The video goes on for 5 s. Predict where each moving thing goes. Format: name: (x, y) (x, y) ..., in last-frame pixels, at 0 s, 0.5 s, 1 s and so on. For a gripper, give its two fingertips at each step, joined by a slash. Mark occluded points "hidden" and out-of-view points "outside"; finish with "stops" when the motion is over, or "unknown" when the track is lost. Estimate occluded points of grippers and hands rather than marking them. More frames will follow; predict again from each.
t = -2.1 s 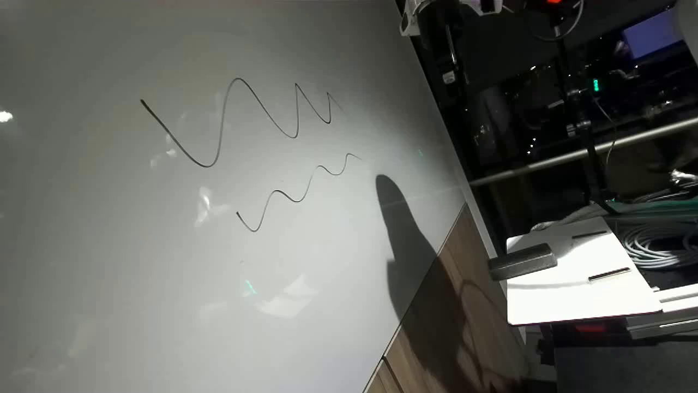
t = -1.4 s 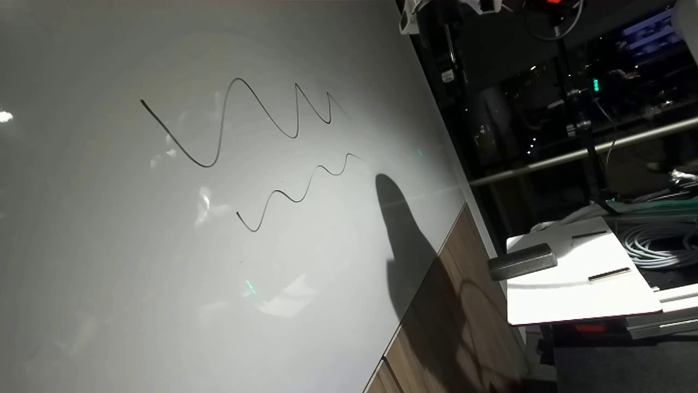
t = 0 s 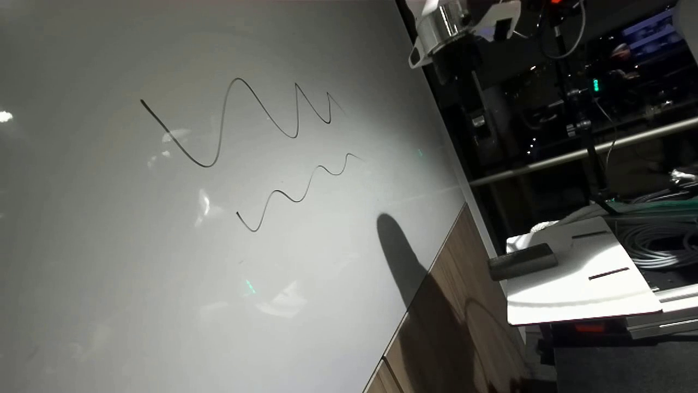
gripper: (483, 135)/(486, 138) (505, 170)/(512, 184) (505, 192)/(511, 209) (509, 195)/(514, 213) (518, 201)/(523, 219) (522, 219)/(533, 239) (526, 233)/(539, 254) (530, 239)/(544, 262) (532, 243)/(547, 267) (532, 244)/(547, 268) (528, 242)/(541, 266)

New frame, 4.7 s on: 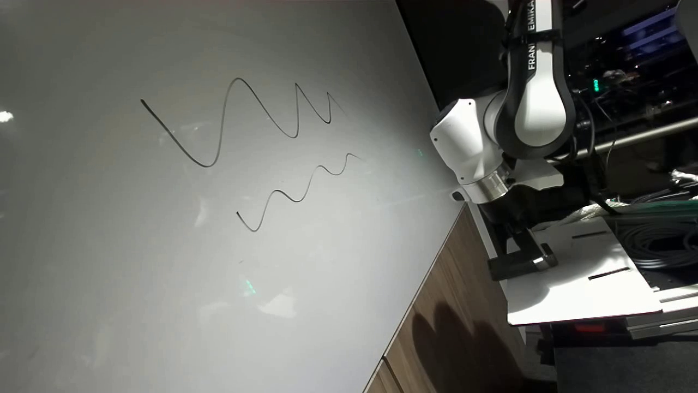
black whiteboard eraser: (522, 262) (522, 262) (518, 261) (514, 260) (506, 259) (469, 240) (411, 189) (340, 142) (270, 138) (195, 105) (139, 79)
gripper: (530, 244)/(544, 268) (528, 242)/(541, 266) (532, 248)/(542, 265) (533, 250)/(541, 264) (518, 248)/(525, 262) (483, 233)/(491, 248) (428, 178)/(435, 192) (363, 135)/(361, 145) (299, 138)/(293, 148) (227, 113)/(217, 125) (179, 81)/(165, 93)

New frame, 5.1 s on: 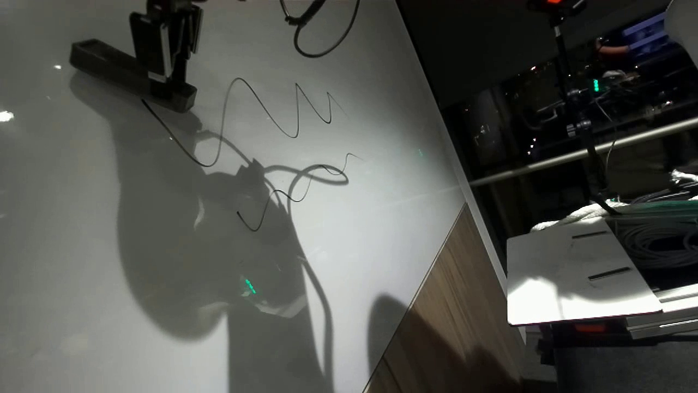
black whiteboard eraser: (133, 76) (122, 81) (131, 87) (171, 123) (181, 136) (183, 143) (158, 97) (142, 50) (161, 84) (184, 124) (218, 169)
gripper: (175, 83)/(161, 96) (164, 95)/(149, 108) (171, 100)/(157, 114) (206, 131)/(195, 148) (216, 143)/(206, 165) (216, 143)/(206, 165) (195, 103)/(183, 125) (180, 59)/(166, 77) (186, 71)/(173, 90) (217, 128)/(208, 150) (246, 169)/(241, 193)

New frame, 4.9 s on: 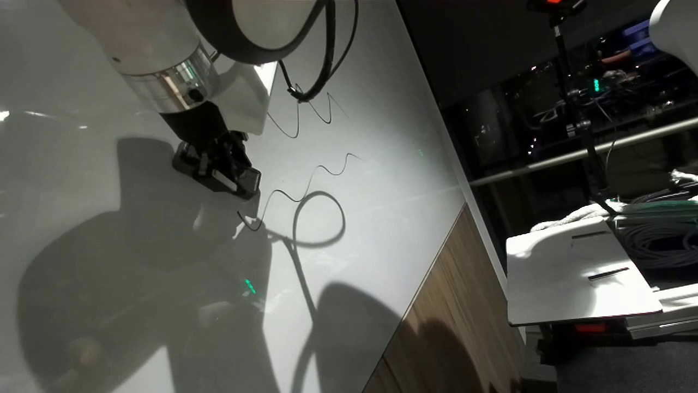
black whiteboard eraser: (216, 169) (230, 167) (251, 116) (268, 58) (266, 46) (240, 84) (231, 112) (244, 130) (281, 125) (313, 105) (330, 92)
gripper: (244, 167)/(239, 191) (255, 167)/(251, 189) (276, 124)/(271, 144) (288, 53)/(282, 69) (288, 46)/(283, 62) (261, 88)/(256, 106) (252, 121)/(248, 141) (263, 134)/(260, 153) (301, 131)/(298, 147) (330, 104)/(327, 118) (342, 92)/(338, 105)

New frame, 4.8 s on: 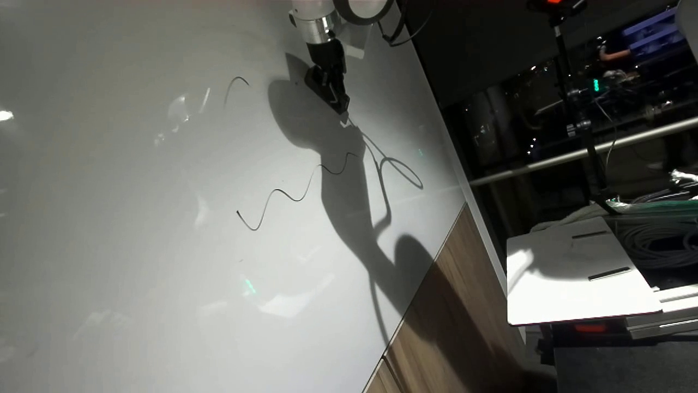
black whiteboard eraser: (326, 91) (336, 94) (347, 98) (329, 101) (310, 105) (303, 78) (293, 69) (274, 91) (252, 114) (245, 108) (248, 95)
gripper: (339, 93)/(336, 106) (348, 92)/(343, 104) (358, 102)/(354, 114) (349, 113)/(345, 125) (323, 118)/(320, 131) (315, 86)/(313, 100) (317, 53)/(314, 66) (295, 88)/(293, 102) (270, 121)/(269, 137) (263, 124)/(263, 141) (277, 65)/(275, 79)

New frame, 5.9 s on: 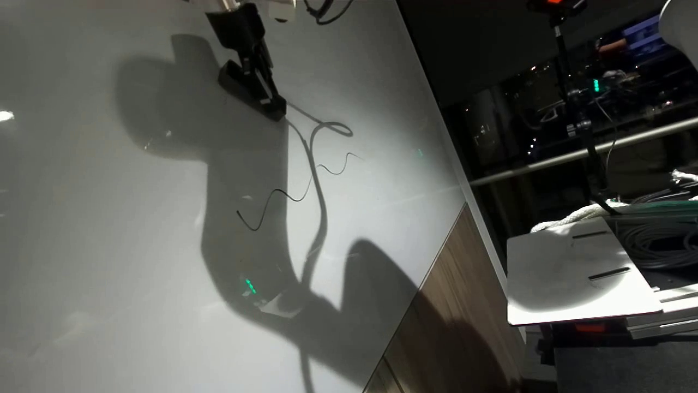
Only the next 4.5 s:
black whiteboard eraser: (252, 92) (223, 132) (238, 184) (246, 222) (267, 212) (287, 194) (306, 177) (324, 161) (330, 166) (330, 168)
gripper: (271, 96)/(271, 111) (245, 135)/(247, 152) (260, 182)/(263, 201) (267, 220)/(271, 241) (283, 211)/(289, 231) (317, 162)/(320, 178) (333, 149)/(335, 164) (338, 159)/(339, 175) (345, 164)/(346, 180) (344, 164)/(344, 181)

